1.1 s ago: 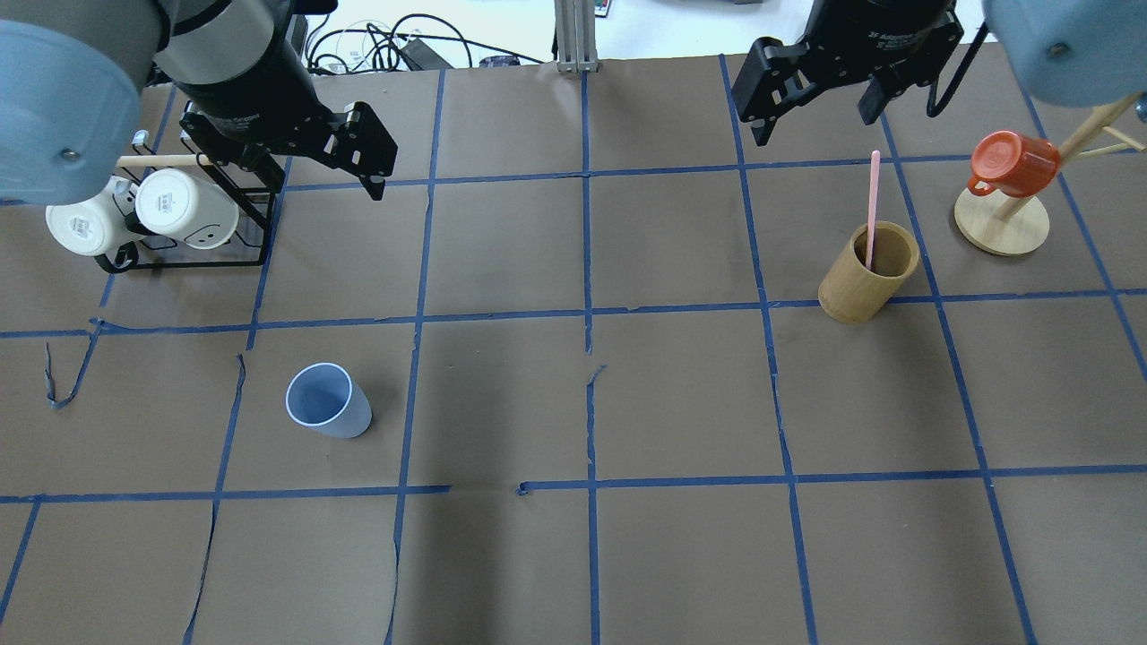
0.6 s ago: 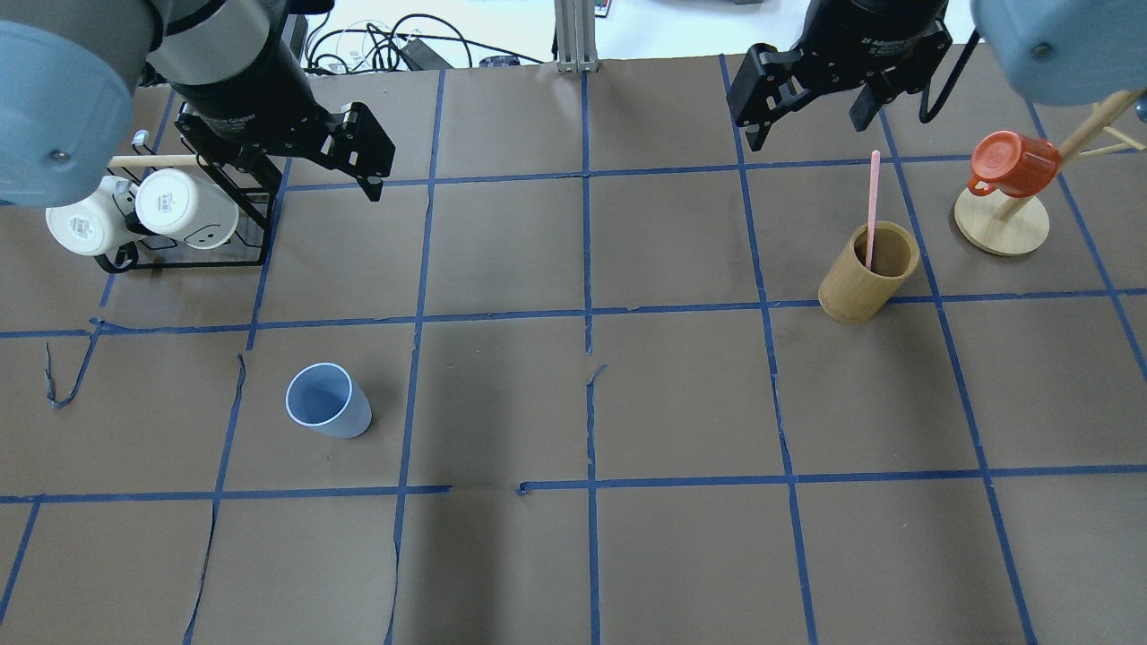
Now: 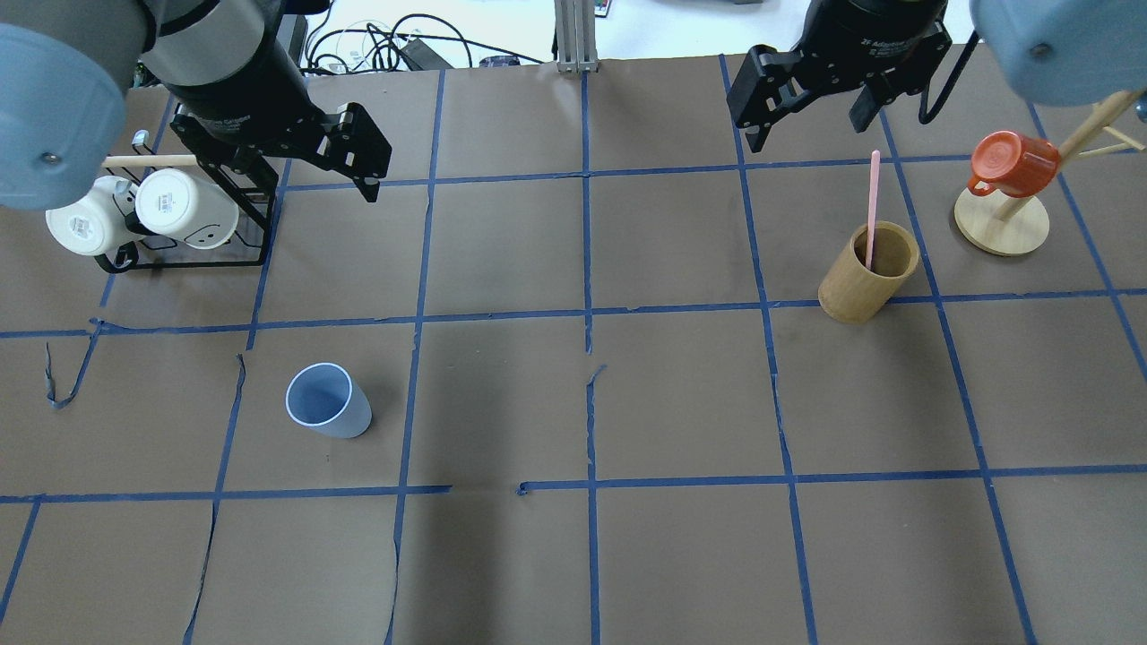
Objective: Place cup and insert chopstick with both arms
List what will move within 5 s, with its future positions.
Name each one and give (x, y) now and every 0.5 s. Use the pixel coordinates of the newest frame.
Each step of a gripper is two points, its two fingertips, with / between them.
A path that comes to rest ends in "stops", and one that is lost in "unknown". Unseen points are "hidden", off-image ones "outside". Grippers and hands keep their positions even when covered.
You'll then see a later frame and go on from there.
light blue cup: (328, 400) (328, 400) (328, 400) (328, 400) (335, 384) (370, 325) (479, 240) (556, 237) (582, 274) (582, 287) (582, 287)
robot's left gripper: (275, 192)/(368, 197) (274, 249)/(362, 251) (298, 355)/(372, 353) (316, 406)/(382, 405) (349, 398)/(357, 398) (396, 316)/(399, 315) (504, 233)/(507, 233) (587, 214)/(590, 214) (609, 287)/(612, 287) (591, 265)/(627, 264) (516, 203)/(591, 194)
robot's right gripper: (756, 143)/(850, 125) (755, 141)/(849, 124) (763, 138)/(858, 122) (779, 126)/(876, 110) (826, 121)/(920, 109) (836, 133)/(919, 119) (842, 162)/(917, 141) (839, 198)/(908, 176) (849, 198)/(906, 181) (845, 201)/(897, 189) (859, 208)/(886, 201)

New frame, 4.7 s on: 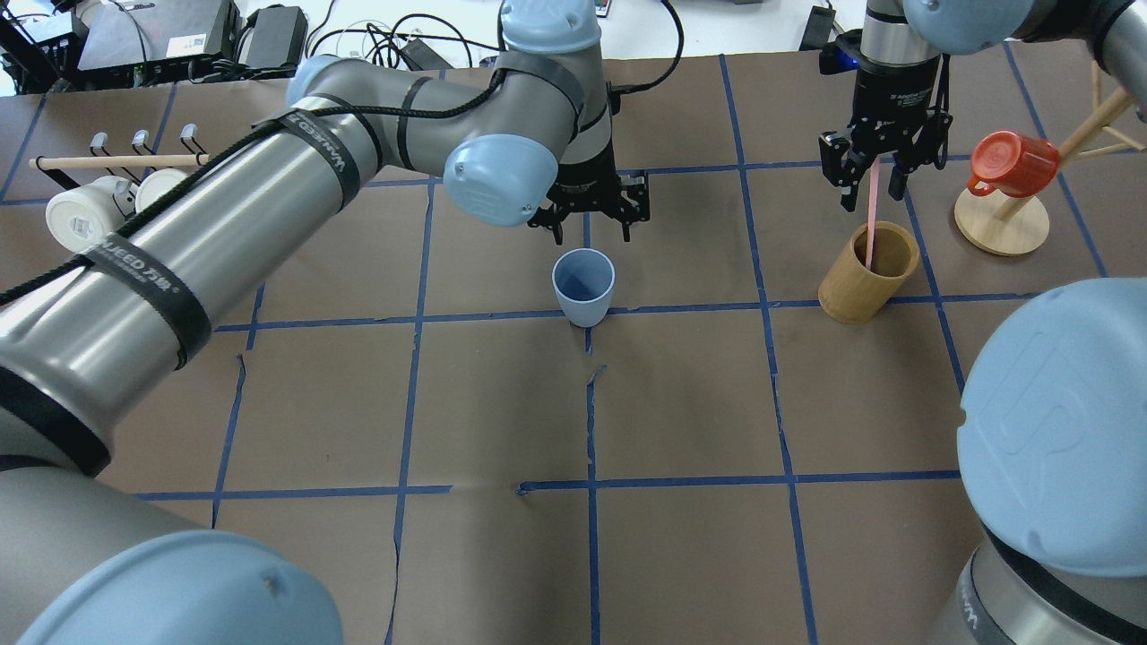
pink chopstick: (871, 220) (871, 220) (880, 213) (828, 163) (690, 138) (598, 194) (584, 226) (591, 242) (589, 262) (568, 290) (565, 294)
robot's left gripper: (562, 238)/(621, 234) (463, 186)/(545, 176) (346, 189)/(434, 182) (293, 222)/(385, 219) (274, 220)/(367, 217) stops
robot's right gripper: (849, 207)/(893, 197) (869, 202)/(877, 200) (885, 165)/(892, 164) (858, 93)/(867, 92) (677, 99)/(686, 98) (597, 163)/(606, 162) (588, 206)/(596, 205) (600, 233)/(608, 232) (588, 218)/(620, 212) (672, 138)/(723, 126) (801, 118)/(858, 102)

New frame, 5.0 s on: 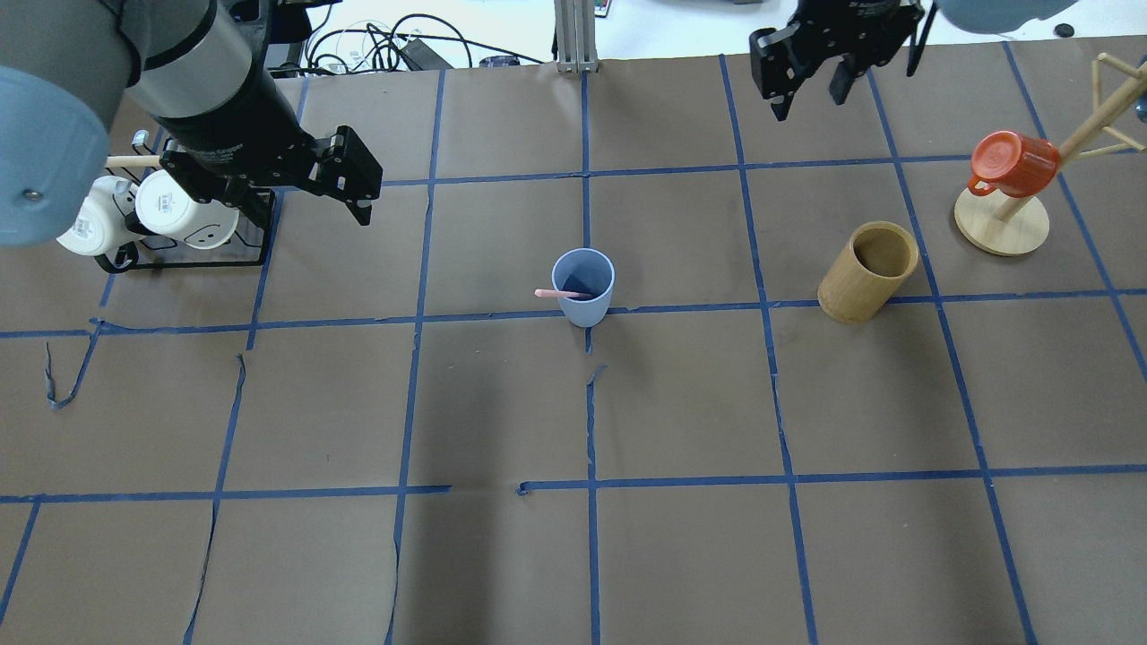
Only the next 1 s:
robot's right gripper: (801, 118)/(858, 102) (810, 164)/(881, 145) (784, 146)/(879, 133)

